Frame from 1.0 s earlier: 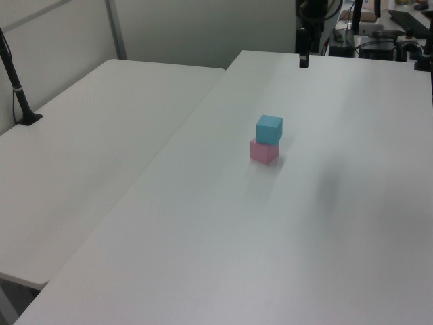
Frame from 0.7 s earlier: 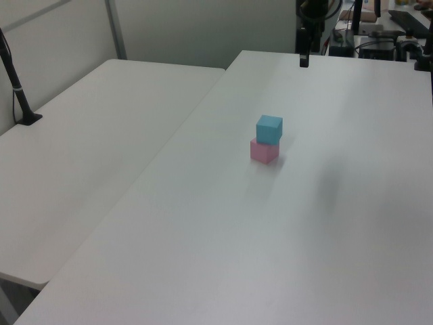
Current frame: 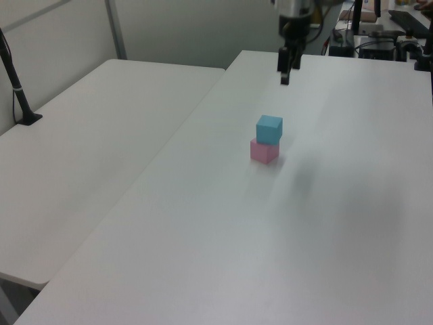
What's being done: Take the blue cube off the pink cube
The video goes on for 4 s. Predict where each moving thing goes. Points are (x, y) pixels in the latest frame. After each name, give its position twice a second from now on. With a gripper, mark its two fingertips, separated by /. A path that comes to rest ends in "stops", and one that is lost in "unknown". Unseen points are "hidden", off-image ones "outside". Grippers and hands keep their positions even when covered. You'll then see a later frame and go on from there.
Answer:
blue cube: (269, 130) (269, 130) (269, 130) (269, 130) (269, 130) (266, 137) (264, 180) (264, 194) (264, 197)
gripper: (296, 70)/(286, 84) (277, 107)/(267, 122) (275, 117)/(266, 133) (275, 117)/(267, 134) (274, 124)/(269, 135) (270, 125)/(266, 135) (268, 174)/(265, 187) (267, 175)/(261, 196) (275, 119)/(265, 138)

